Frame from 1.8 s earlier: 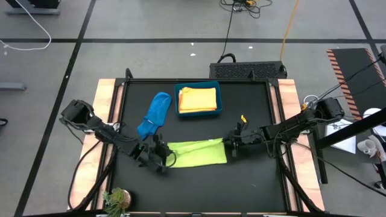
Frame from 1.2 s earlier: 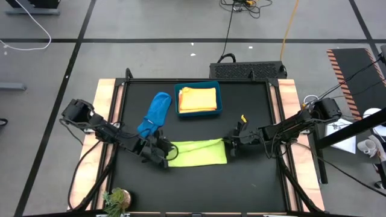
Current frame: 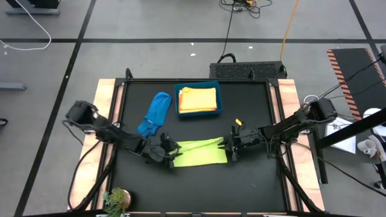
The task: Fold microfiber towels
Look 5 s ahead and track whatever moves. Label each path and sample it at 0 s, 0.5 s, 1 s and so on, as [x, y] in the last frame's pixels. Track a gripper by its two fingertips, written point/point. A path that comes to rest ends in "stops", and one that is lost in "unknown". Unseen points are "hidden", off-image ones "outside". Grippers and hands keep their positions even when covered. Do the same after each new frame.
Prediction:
lime green microfiber towel: [196, 153] [196, 148] [196, 145] [196, 144] [196, 144] [195, 143] [195, 143] [195, 143] [195, 145] [200, 154] [200, 154]
left gripper: [180, 146]/[182, 154] [183, 142]/[185, 149] [182, 132]/[182, 134] [180, 134]/[180, 136] [177, 135]/[177, 139] [176, 137]/[176, 148] [172, 149]/[181, 157] [174, 148]/[177, 153] [175, 142]/[176, 144] [177, 133]/[177, 136] [179, 140]/[182, 153]
right gripper: [218, 144]/[218, 148] [214, 140]/[214, 143] [215, 131]/[215, 133] [215, 127]/[215, 128] [215, 128]/[215, 130] [213, 133]/[213, 137] [217, 151]/[221, 160] [218, 132]/[217, 139] [221, 142]/[221, 146] [228, 161]/[227, 172] [223, 157]/[224, 161]

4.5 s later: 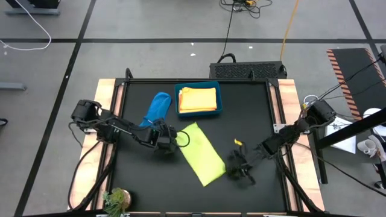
left gripper: [177, 133]/[177, 136] [179, 140]/[182, 153] [180, 127]/[182, 135] [182, 138]/[183, 147] [194, 164]/[195, 175] [199, 176]/[199, 184] [200, 177]/[199, 183] [202, 176]/[200, 180] [202, 174]/[201, 177] [203, 172]/[202, 174] [203, 167]/[203, 170]
right gripper: [228, 161]/[227, 172] [223, 157]/[224, 161] [222, 160]/[223, 165] [221, 160]/[222, 165] [220, 158]/[222, 162] [220, 157]/[221, 161] [220, 157]/[221, 161] [220, 160]/[221, 164] [219, 164]/[222, 170] [218, 168]/[222, 176] [217, 168]/[220, 177]

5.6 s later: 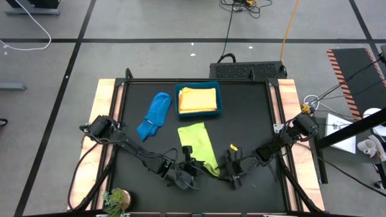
lime green microfiber towel: [198, 149] [199, 156] [200, 162] [201, 164] [200, 158] [201, 153] [202, 149] [203, 145] [204, 145] [204, 144] [204, 141]
left gripper: [204, 162]/[203, 164] [198, 171]/[198, 173] [192, 180]/[192, 182] [189, 178]/[189, 180] [188, 160]/[188, 162] [190, 147]/[190, 148] [193, 137]/[193, 139] [195, 132]/[195, 135] [195, 137]/[196, 142] [194, 141]/[196, 149] [194, 143]/[194, 148]
right gripper: [215, 168]/[217, 178] [216, 175]/[217, 182] [217, 182]/[217, 187] [217, 178]/[216, 181] [216, 159]/[216, 162] [217, 148]/[217, 150] [218, 142]/[218, 144] [218, 138]/[218, 140] [216, 138]/[216, 142] [214, 138]/[213, 143] [212, 132]/[211, 137]

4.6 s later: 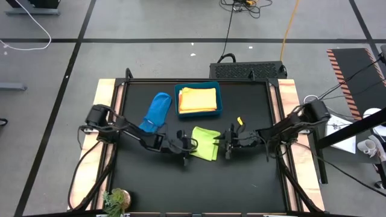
lime green microfiber towel: [204, 143] [204, 140] [206, 140] [206, 141] [205, 142] [205, 141] [204, 140] [203, 139] [202, 138] [202, 140] [201, 127]
left gripper: [194, 142]/[196, 151] [194, 143]/[193, 147] [194, 141]/[196, 146] [203, 148]/[204, 154] [210, 155]/[210, 161] [209, 153]/[208, 158] [208, 151]/[207, 155] [206, 149]/[206, 152] [205, 147]/[205, 149] [205, 146]/[204, 148] [200, 131]/[200, 133]
right gripper: [213, 138]/[213, 143] [212, 131]/[211, 135] [215, 133]/[214, 137] [215, 136]/[214, 139] [215, 137]/[214, 140] [215, 137]/[214, 142] [215, 139]/[215, 147] [214, 141]/[216, 153] [214, 142]/[215, 154] [213, 142]/[213, 150] [213, 128]/[213, 134]

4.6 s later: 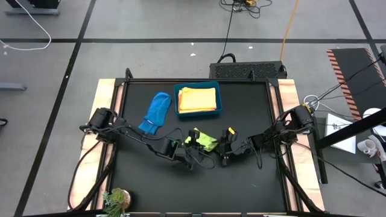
lime green microfiber towel: [202, 140] [201, 124] [200, 108] [200, 93] [200, 86] [200, 88] [199, 91] [199, 97] stops
left gripper: [204, 146]/[204, 148] [199, 127]/[199, 129] [194, 108]/[194, 110] [189, 90]/[189, 92] [189, 81]/[189, 83] [189, 86]/[189, 88] [189, 93]/[189, 95] [188, 100]/[188, 103] [188, 92]/[190, 101] [183, 89]/[185, 99] [179, 86]/[181, 97]
right gripper: [213, 142]/[213, 149] [213, 125]/[213, 130] [214, 107]/[214, 111] [214, 90]/[214, 92] [212, 82]/[212, 84] [212, 87]/[212, 89] [211, 94]/[211, 96] [209, 103]/[209, 106] [209, 96]/[208, 104] [213, 92]/[212, 101] [216, 89]/[216, 99]

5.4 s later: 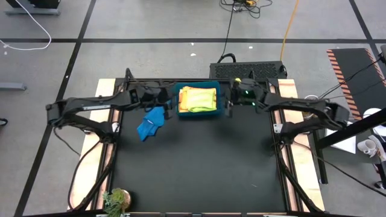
blue microfiber towel: [155, 116] [155, 116] [155, 116] [157, 119] [160, 122] [169, 142] [171, 158] [171, 163] [170, 164] [171, 163] [174, 160]
left gripper: [175, 84]/[177, 95] [168, 103]/[169, 116] [165, 122]/[165, 133] [167, 127]/[167, 134] [168, 132]/[168, 136] [167, 142]/[167, 143] [165, 148]/[165, 150] [166, 156]/[166, 158] [163, 161]/[163, 163] [166, 159]/[166, 161] [174, 151]/[173, 153]
right gripper: [220, 86]/[220, 96] [220, 102]/[219, 110] [218, 116]/[217, 122] [218, 119]/[217, 126] [218, 123]/[217, 130] [216, 130]/[217, 137] [205, 138]/[210, 146] [189, 148]/[193, 156] [185, 150]/[189, 159] [188, 146]/[191, 155] [191, 138]/[195, 148]

